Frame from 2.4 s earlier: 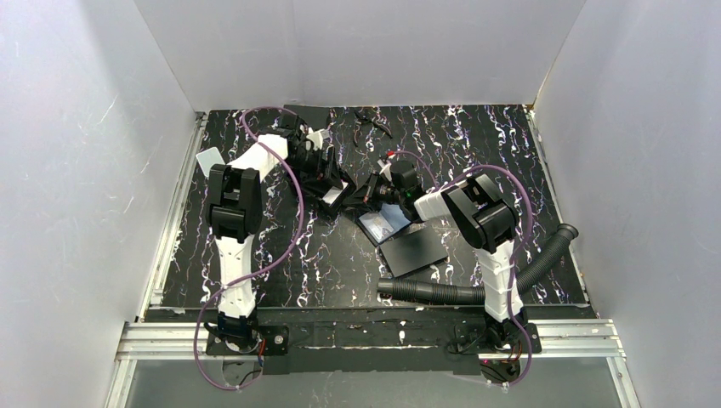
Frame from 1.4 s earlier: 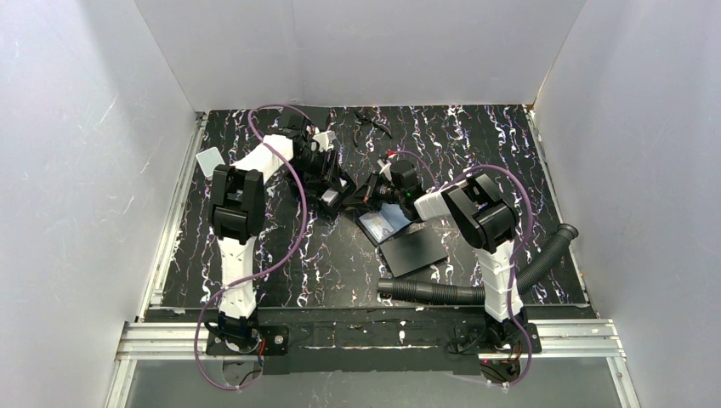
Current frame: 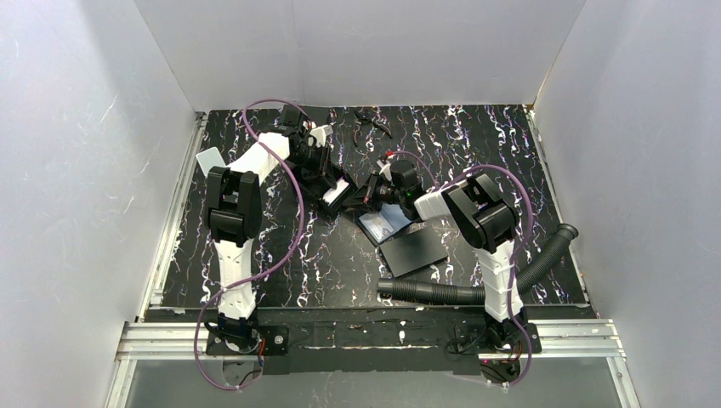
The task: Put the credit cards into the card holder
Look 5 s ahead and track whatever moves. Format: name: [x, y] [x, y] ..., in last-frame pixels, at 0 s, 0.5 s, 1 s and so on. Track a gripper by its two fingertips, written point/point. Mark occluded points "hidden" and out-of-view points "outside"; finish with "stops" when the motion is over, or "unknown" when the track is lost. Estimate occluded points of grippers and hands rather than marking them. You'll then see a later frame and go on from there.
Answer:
white credit card: [335, 190] [335, 190] [335, 189] [335, 189] [335, 189] [333, 188] [350, 199] [366, 210] [380, 219] stops
robot's left gripper: [335, 187]/[337, 187] [334, 184]/[334, 184] [336, 184]/[336, 185] [336, 185]/[336, 185] [336, 183]/[336, 183] [334, 179]/[334, 179] [333, 169]/[333, 169] [373, 195]/[373, 195] [378, 213]/[378, 213] stops
robot's right gripper: [344, 203]/[344, 203] [344, 203]/[344, 203] [344, 203]/[344, 203] [344, 203]/[344, 203] [343, 203]/[343, 203] [345, 203]/[345, 203] [362, 187]/[373, 191] [392, 208]/[399, 207] [405, 211]/[410, 213] stops

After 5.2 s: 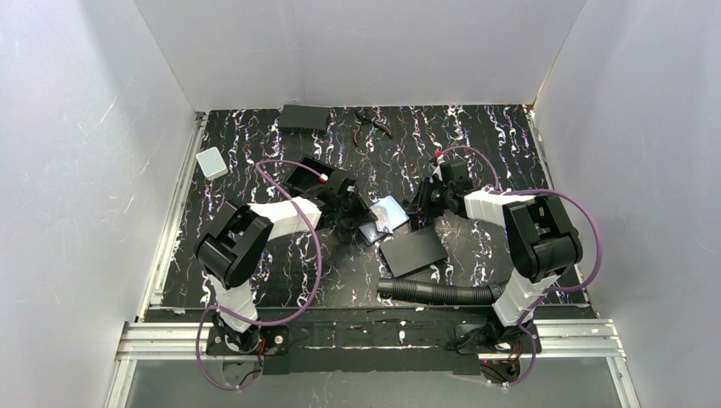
white credit card: [380, 219] [377, 219] [374, 218] [373, 218] [373, 218] [371, 220] [369, 220] stops
robot's left gripper: [376, 217]/[376, 217] [372, 216]/[372, 216] [368, 218]/[368, 218] [368, 218]/[368, 218] [366, 217]/[366, 217] [366, 214]/[366, 214] [370, 214]/[370, 214] [371, 216]/[378, 211] [374, 212]/[386, 205] [370, 217]/[384, 210] [382, 210]/[395, 203]

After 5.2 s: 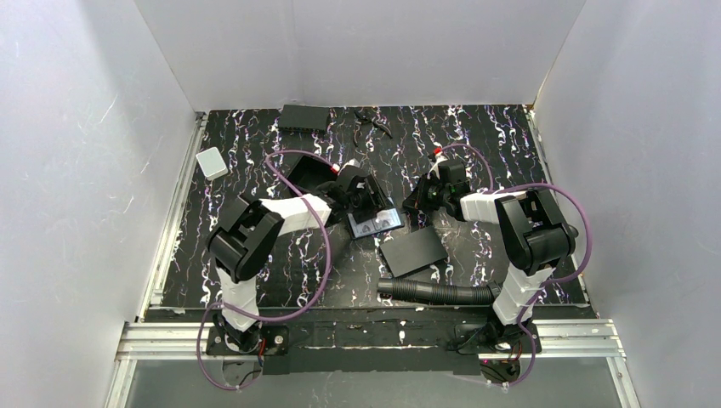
black card holder with clear sleeves: [374, 219] [375, 218] [377, 216] [379, 215] [363, 222] [339, 234] [335, 241] [335, 244] [338, 247] stops
white credit card: [363, 222] [364, 221] [366, 220] [368, 218] [353, 225] [330, 238] [327, 243] [329, 247] [331, 246] hidden hidden
robot's left gripper: [378, 213]/[392, 206] [371, 215]/[387, 208] [379, 212]/[393, 205] [379, 212]/[394, 206] [343, 207]/[359, 203] [314, 238]/[329, 233] [313, 263]/[324, 258] [309, 250]/[320, 246] [326, 249]/[328, 248] [316, 257]/[322, 255] [313, 232]/[318, 227]
robot's right gripper: [404, 203]/[405, 203] [404, 203]/[405, 203] [404, 203]/[405, 203] [406, 203]/[406, 204] [395, 194]/[396, 194] [358, 212]/[359, 212] [353, 227]/[354, 226] [346, 220]/[347, 220] [332, 224]/[333, 224] [331, 236]/[334, 235] [318, 241]/[333, 240]

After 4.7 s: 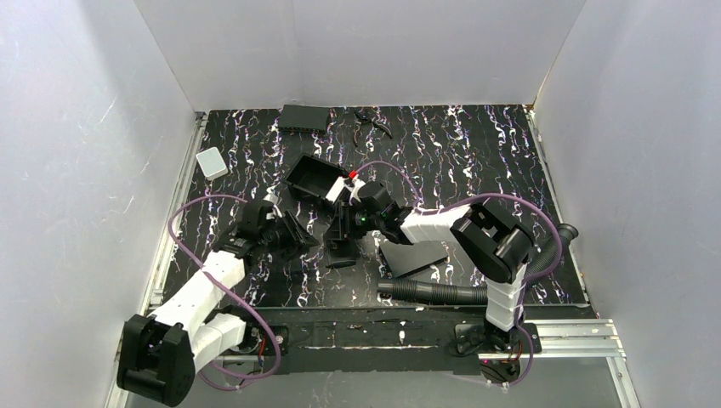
black card holder with clear sleeves: [341, 250] [340, 251] [340, 251] [340, 250] [341, 246] [341, 230] [339, 214] [337, 217] [337, 222] [336, 224] [324, 215]
robot's left gripper: [311, 248]/[318, 243] [316, 233]/[321, 229] [328, 231]/[334, 227] [333, 250]/[335, 249] [331, 251]/[333, 250] [313, 194]/[324, 192] [303, 159]/[316, 159] [321, 182]/[326, 182] [337, 210]/[339, 211] [329, 205]/[331, 204] [324, 207]/[325, 205]
robot's right gripper: [324, 237]/[333, 237] [317, 239]/[333, 237] [345, 226]/[360, 228] [349, 242]/[358, 244] [339, 248]/[342, 249] [344, 221]/[344, 222] [346, 199]/[345, 199] [342, 220]/[341, 220] [339, 224]/[339, 224] [351, 222]/[370, 199] [329, 250]/[342, 213]

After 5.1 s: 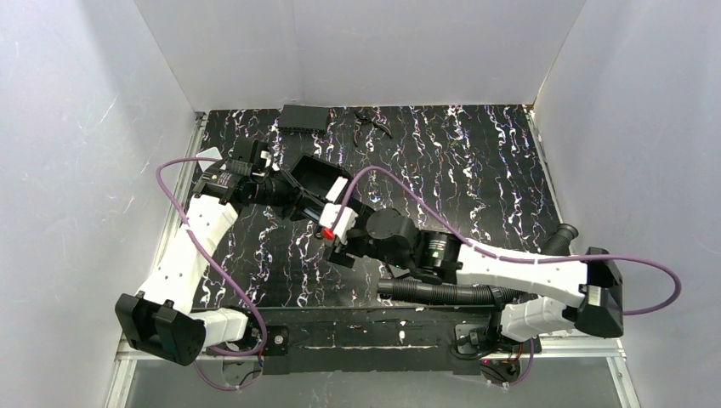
black card holder with clear sleeves: [320, 212] [308, 194] [341, 175] [337, 182] [338, 227] [342, 243] [344, 249] stops
robot's left gripper: [323, 209]/[325, 207] [307, 206]/[324, 181] [318, 195]/[326, 182] [335, 186]/[336, 184] [335, 233]/[336, 232] [338, 255]/[338, 255] stops
robot's right gripper: [326, 245]/[339, 212] [336, 212]/[340, 207] [345, 183]/[345, 184] [339, 187]/[338, 189] [355, 218]/[369, 217] [361, 243]/[373, 241] [357, 242]/[368, 240] [353, 242]/[361, 240] stops

